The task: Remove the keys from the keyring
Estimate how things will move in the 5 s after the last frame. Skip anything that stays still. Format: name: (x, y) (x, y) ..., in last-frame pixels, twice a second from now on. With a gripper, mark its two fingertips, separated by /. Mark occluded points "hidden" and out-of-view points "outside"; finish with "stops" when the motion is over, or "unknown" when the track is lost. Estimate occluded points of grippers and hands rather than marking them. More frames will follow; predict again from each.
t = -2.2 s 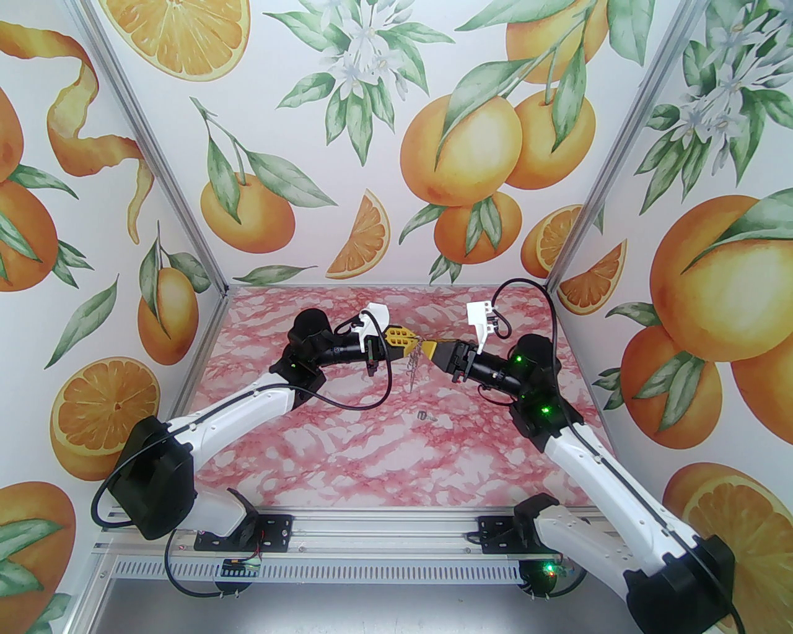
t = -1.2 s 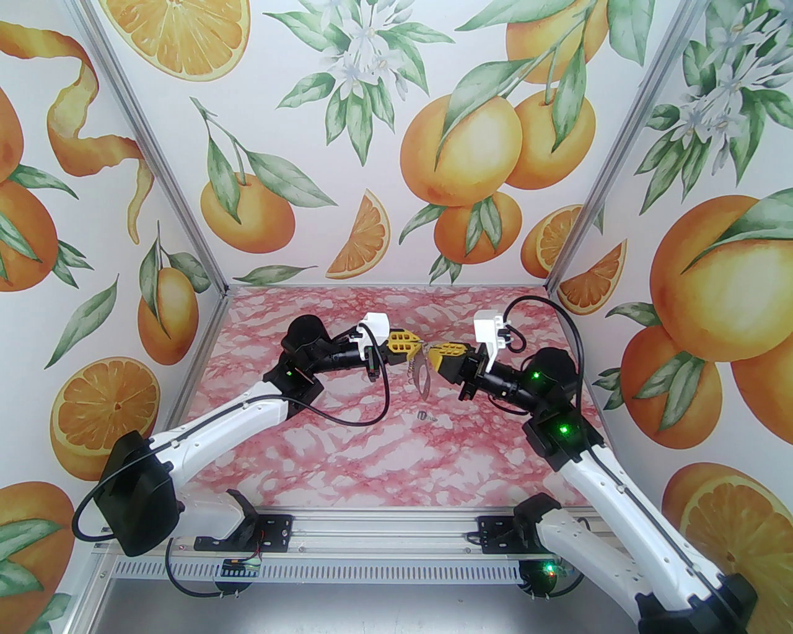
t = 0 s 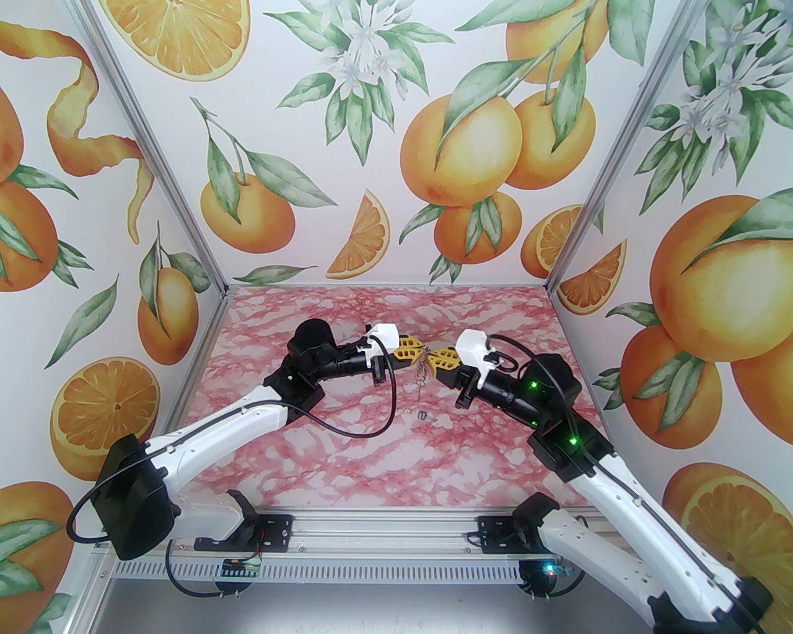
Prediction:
right gripper: (428, 353)/(428, 357) (426, 354)/(426, 358) (426, 354)/(425, 358) (426, 344)/(426, 349) (427, 338)/(427, 343) (427, 337)/(427, 342) (428, 339)/(428, 344) (428, 344)/(428, 348) (429, 348)/(428, 352) (427, 345)/(426, 349) (425, 338)/(424, 343)

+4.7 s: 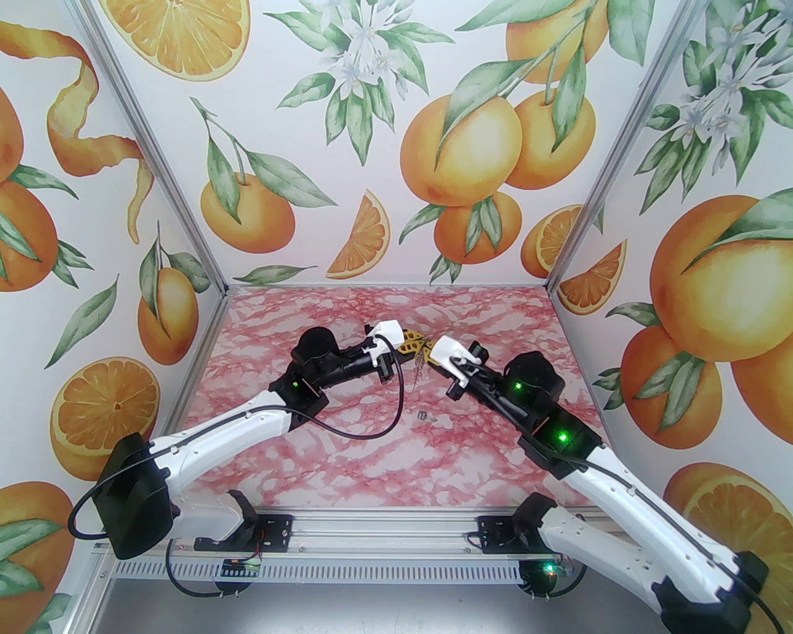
small silver key: (426, 344) (426, 334) (428, 329) (428, 328) (431, 328) (429, 332) (421, 343) (419, 344) (420, 345) (424, 345) (427, 345)
left gripper: (425, 336)/(425, 339) (424, 331)/(424, 334) (424, 328)/(424, 332) (423, 328)/(423, 332) (423, 329)/(423, 333) (424, 333)/(424, 337) (416, 337)/(421, 359) stops
right gripper: (426, 344)/(425, 348) (425, 334)/(424, 339) (426, 328)/(425, 337) (426, 328)/(426, 332) (431, 328)/(431, 332) (428, 332)/(428, 336) (421, 342)/(421, 345) (419, 344)/(419, 347) (420, 344)/(420, 348) (424, 343)/(424, 347) (427, 344)/(427, 348)

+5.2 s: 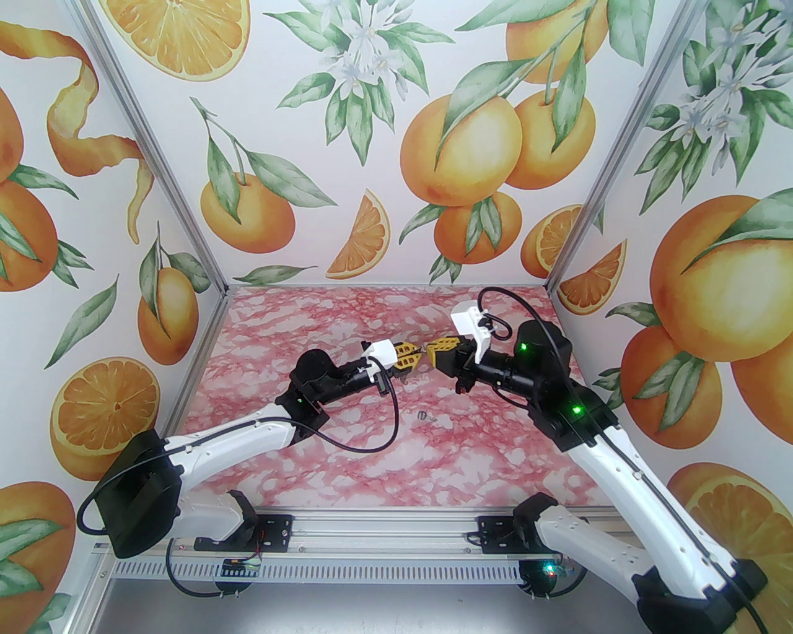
metal keyring plate with rings: (416, 363) (419, 362) (419, 349) (422, 349) (424, 349) (424, 349) (424, 348) (425, 350) stops

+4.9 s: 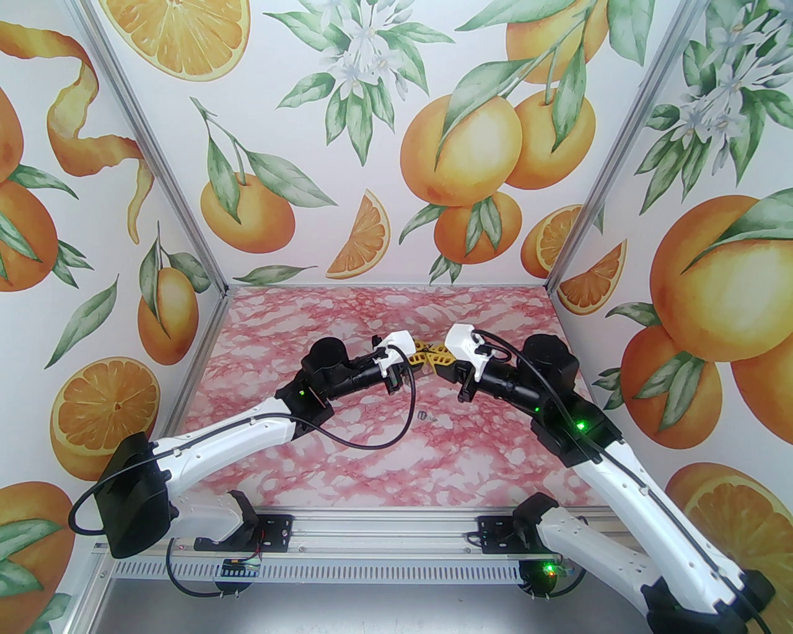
left gripper: (430, 345)/(430, 350) (426, 338)/(428, 347) (414, 329)/(423, 350) (413, 333)/(422, 359) (416, 333)/(425, 359) (418, 332)/(426, 356) (420, 333)/(425, 354) stops

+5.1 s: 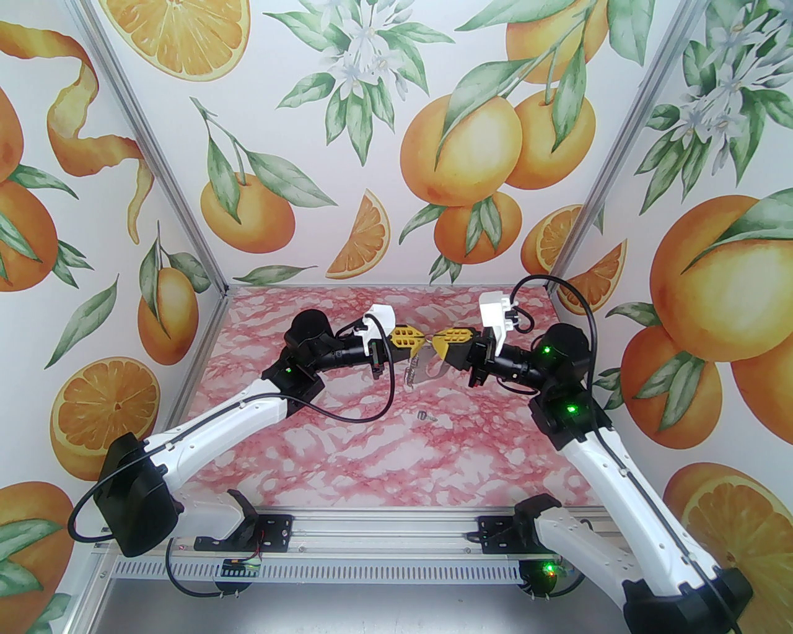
left gripper: (425, 334)/(425, 338) (425, 329)/(425, 333) (425, 332)/(425, 342) (424, 334)/(424, 350) (424, 336)/(424, 355) (426, 337)/(426, 350) (428, 338)/(428, 344) stops

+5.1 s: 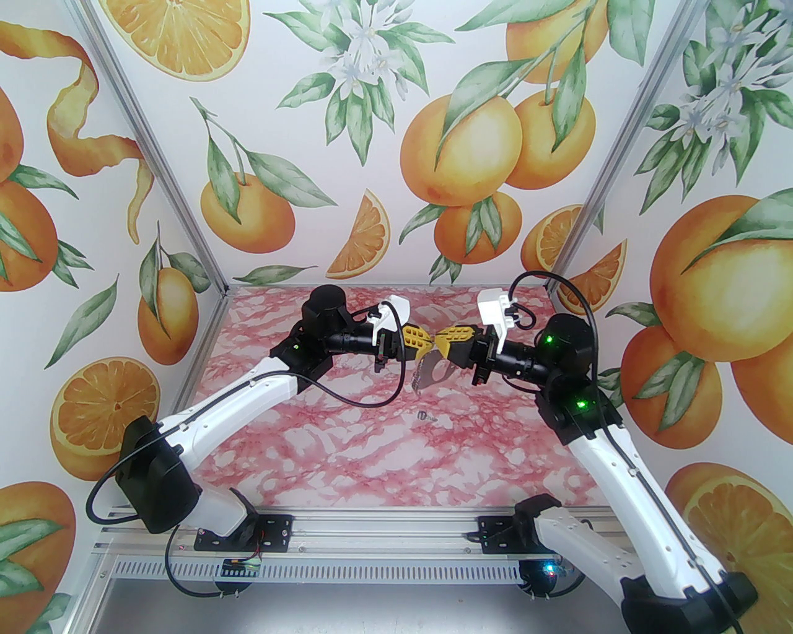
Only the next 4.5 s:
metal keyring plate with rings: (432, 369) (430, 369) (424, 359) (400, 357) (382, 355) (377, 346) (372, 351) (370, 360) stops
small silver key: (435, 336) (437, 338) (441, 342) (438, 357) hidden hidden hidden (405, 371) stops
left gripper: (434, 338)/(434, 343) (433, 337)/(433, 342) (427, 328)/(427, 332) (401, 323)/(401, 326) (377, 331)/(377, 334) (375, 333)/(376, 336) (373, 340)/(375, 344) (361, 359)/(366, 365) (337, 354)/(345, 363) (307, 332)/(316, 342)
right gripper: (435, 334)/(435, 338) (438, 336)/(438, 340) (442, 339)/(442, 343) (439, 354)/(439, 358) (429, 374)/(429, 378) (417, 378)/(417, 382) (408, 374)/(408, 378) (407, 371)/(406, 376) (430, 361)/(427, 368) (467, 345)/(461, 354)

